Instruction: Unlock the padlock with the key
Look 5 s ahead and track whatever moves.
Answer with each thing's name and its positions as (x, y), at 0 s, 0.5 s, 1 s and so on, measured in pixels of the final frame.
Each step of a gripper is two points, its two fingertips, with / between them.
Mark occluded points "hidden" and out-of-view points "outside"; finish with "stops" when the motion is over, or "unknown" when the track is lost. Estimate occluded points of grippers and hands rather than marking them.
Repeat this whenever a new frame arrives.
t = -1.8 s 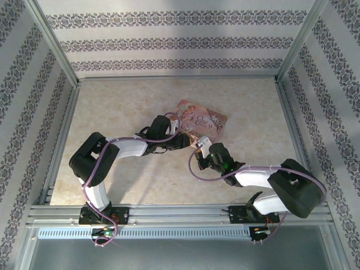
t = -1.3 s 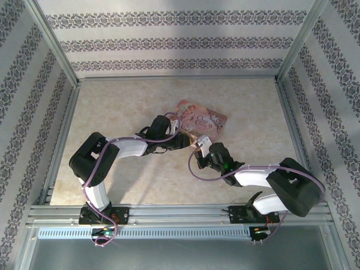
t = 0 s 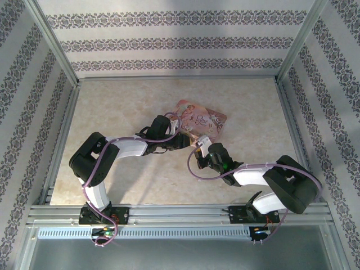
pink tin box: (197, 123) (197, 123) (196, 122) (195, 121) (193, 120) (191, 119) (190, 119) (190, 120) (188, 121) (186, 122) (185, 123)
robot's left gripper: (188, 144)/(191, 143) (188, 144)/(191, 143) (188, 143)/(191, 142) (187, 142)/(191, 142) (187, 141)/(190, 140) (186, 138)/(189, 138) (184, 143)/(187, 142) (182, 145)/(188, 143) (165, 142)/(172, 139) (161, 147)/(167, 143) (162, 147)/(166, 142)
robot's right gripper: (196, 150)/(196, 150) (196, 149)/(196, 149) (196, 147)/(196, 147) (195, 146)/(195, 146) (191, 143)/(191, 143) (190, 141)/(190, 141) (188, 147)/(188, 147) (188, 148)/(188, 148) (187, 148)/(187, 148) (185, 146)/(186, 146) (183, 148)/(183, 148)

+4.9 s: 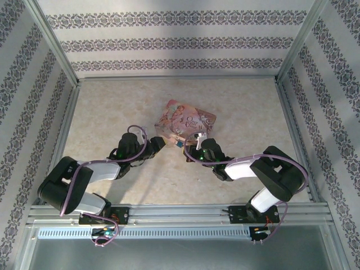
robot's left gripper: (162, 146)/(166, 142) (166, 148)/(169, 143) (172, 148)/(175, 145) (174, 148)/(176, 144) (175, 145)/(177, 141) (177, 145)/(179, 141) (177, 143)/(178, 142) (177, 143)/(177, 143) (177, 142)/(177, 141) stops
robot's right gripper: (184, 147)/(184, 147) (183, 149)/(183, 149) (183, 149)/(183, 149) (183, 150)/(183, 150) (181, 151)/(181, 151) (181, 151)/(181, 151) (181, 150)/(181, 150) (184, 148)/(188, 149) (192, 143)/(203, 139) (188, 151)/(200, 135) (189, 158)/(195, 137)

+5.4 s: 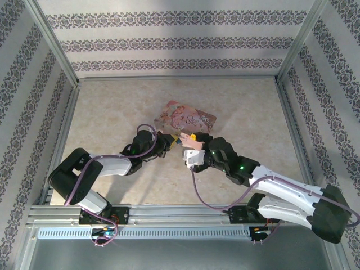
robot's left gripper: (176, 139)/(176, 139) (175, 140)/(175, 140) (175, 140)/(175, 140) (175, 139)/(175, 139) (176, 140)/(176, 140) (176, 140)/(176, 139) (175, 139)/(175, 139) (173, 140)/(173, 139) (173, 143)/(173, 143) (173, 145)/(174, 143) (170, 148)/(172, 142)
robot's right gripper: (188, 159)/(191, 138) (188, 158)/(189, 141) (187, 158)/(187, 144) (183, 152)/(183, 143) (181, 149)/(181, 144) (180, 146)/(181, 144) (180, 145)/(180, 145) (177, 145)/(177, 145) (177, 148)/(177, 148) (178, 150)/(178, 150) (179, 153)/(179, 153)

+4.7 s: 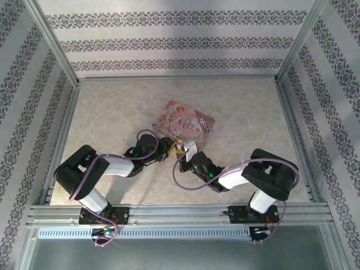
pink tin box: (183, 125) (183, 126) (183, 127) (183, 127) (183, 127) (180, 127) (176, 127) stops
robot's left gripper: (173, 146)/(174, 142) (165, 146)/(168, 139) (136, 142)/(143, 133) (132, 126)/(146, 117) (152, 121)/(163, 115) (151, 130)/(161, 126) (148, 140)/(159, 135) stops
robot's right gripper: (178, 152)/(178, 152) (179, 153)/(179, 153) (181, 156)/(186, 153) (190, 147)/(202, 145) (184, 155)/(196, 156) (183, 147)/(195, 149) (185, 137)/(195, 137) (183, 153)/(191, 152) (178, 151)/(184, 151) (177, 149)/(182, 149) (178, 148)/(181, 148)

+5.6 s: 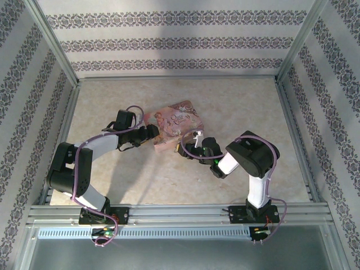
robot's right gripper: (178, 146)/(182, 146) (179, 146)/(180, 146) (181, 147)/(181, 147) (183, 147)/(183, 147) (183, 147)/(184, 147) (179, 145)/(192, 148) (190, 144)/(202, 145) (183, 145)/(191, 146) (176, 142)/(183, 143) stops

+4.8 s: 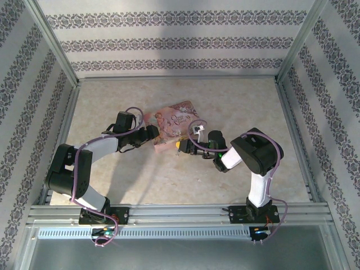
small blue padlock: (179, 147) (178, 148) (179, 148) (180, 147) (186, 143) (193, 138) (198, 138) (197, 158) (197, 177) (193, 181) (192, 182)
small silver key: (178, 154) (175, 152) (176, 151) (177, 151) (183, 147) (190, 142) (195, 141) (196, 162) (196, 183) (192, 187) (192, 187)
robot's left gripper: (148, 140)/(158, 134) (148, 140)/(158, 134) (148, 140)/(158, 134) (148, 140)/(158, 134) (148, 140)/(158, 134) (148, 140)/(159, 134) (136, 129)/(151, 124) (106, 126)/(126, 121) (96, 128)/(117, 122) (97, 129)/(118, 124) (97, 130)/(118, 125)
robot's right gripper: (176, 144)/(180, 144) (179, 144)/(181, 145) (180, 145)/(180, 145) (182, 144)/(182, 144) (185, 139)/(186, 139) (193, 135)/(193, 135) (203, 131)/(203, 131) (204, 157)/(204, 157) (196, 173)/(196, 173) (191, 177)/(191, 177) (189, 178)/(191, 178)

